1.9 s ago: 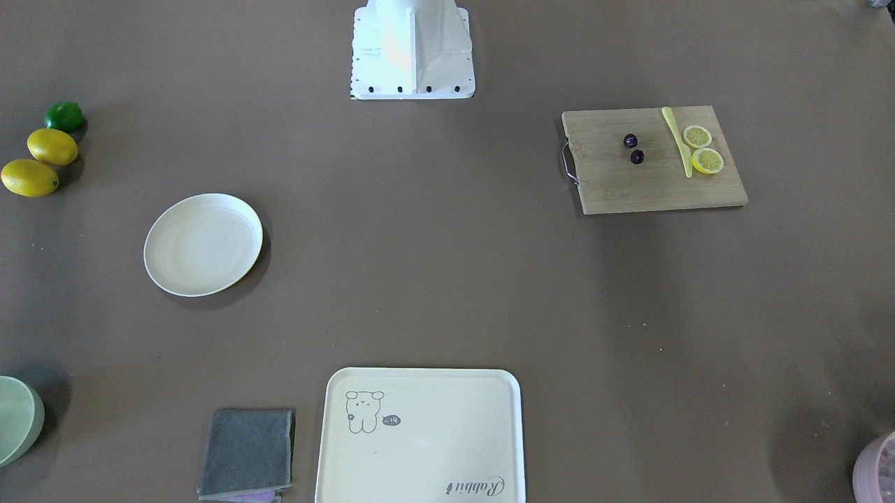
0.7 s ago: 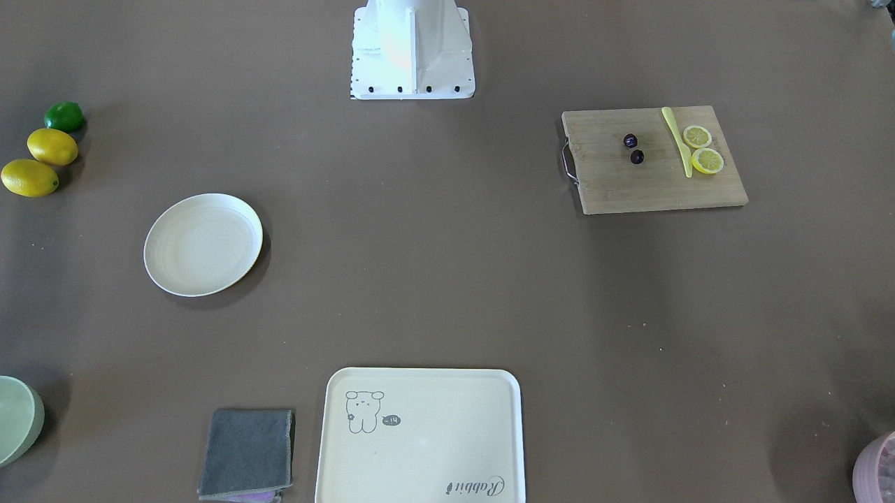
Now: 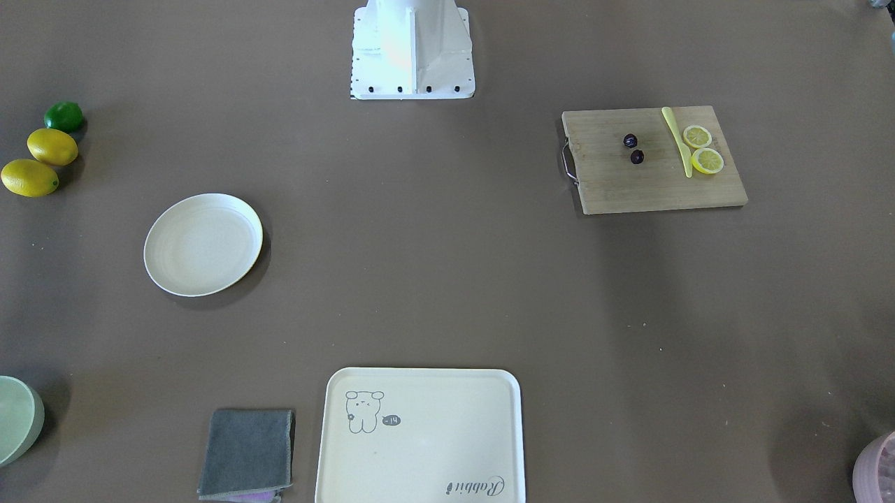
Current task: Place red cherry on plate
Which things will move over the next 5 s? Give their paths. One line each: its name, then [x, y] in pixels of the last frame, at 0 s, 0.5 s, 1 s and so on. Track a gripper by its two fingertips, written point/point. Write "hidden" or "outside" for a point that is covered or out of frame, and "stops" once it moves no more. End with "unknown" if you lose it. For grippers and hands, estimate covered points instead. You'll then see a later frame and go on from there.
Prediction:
round white plate: [203, 245] [203, 245] [203, 245] [202, 244] [202, 243] [206, 245] [243, 246] [315, 232] [400, 212] [419, 211] [420, 214]
robot's left gripper: outside outside outside/[893, 187] outside/[889, 187] outside/[890, 188] outside/[891, 188] outside/[886, 190] [834, 187]/[788, 184] [737, 165]/[698, 164] [669, 157]/[635, 157] [650, 154]/[620, 154]
robot's right gripper: outside outside [37, 214]/outside [136, 237]/[90, 245] [157, 249]/[130, 254] [172, 252]/[149, 255] [185, 247]/[183, 247] [287, 228]/[285, 228] [364, 206]/[362, 206] [372, 209]/[370, 209] [380, 216]/[358, 218]

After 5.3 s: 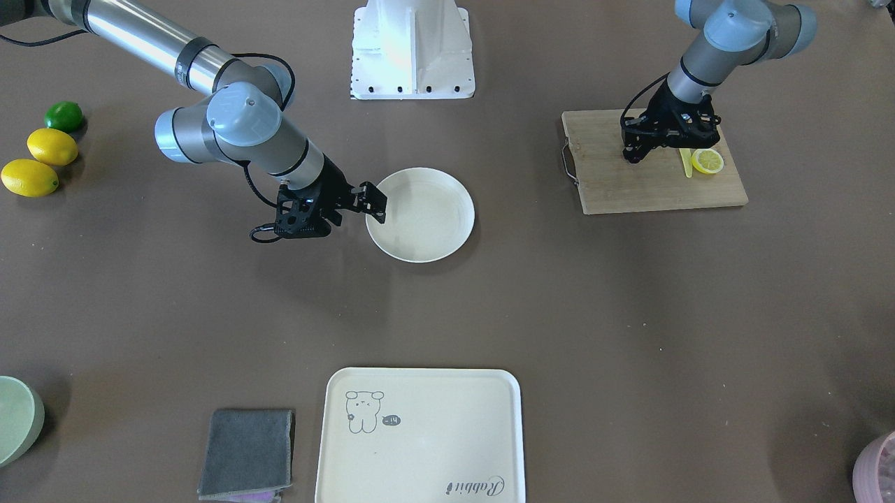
pair of dark red cherries: [633, 149] [569, 159] [505, 168] [452, 178] [434, 189] [430, 194] [425, 199] stops
robot's left gripper: [642, 156]/[624, 156] [628, 155]/[623, 154] [543, 162]/[537, 161] [447, 183]/[441, 182] [432, 198]/[425, 198] [435, 204]/[415, 203] [519, 216]/[471, 212] [708, 235]/[651, 224] outside/[838, 215] outside outside/[881, 192]
robot's right gripper: [382, 219]/[343, 222] [367, 226]/[325, 229] [266, 245]/[224, 247] [189, 253]/[148, 256] [133, 242]/[91, 246] [123, 229]/[81, 236] [105, 231]/[61, 237] [14, 239]/outside outside outside outside

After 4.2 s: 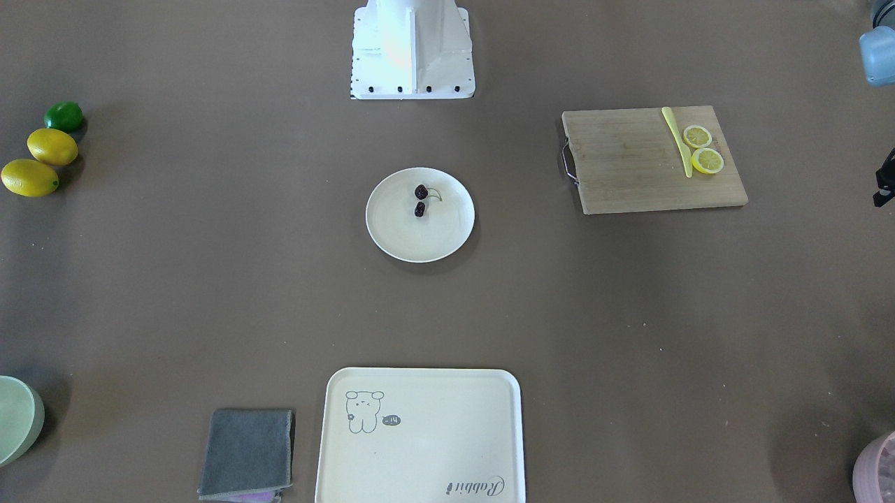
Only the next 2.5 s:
robot's left gripper: outside/[878, 202] outside/[891, 194] outside/[886, 191] outside/[894, 189] outside outside

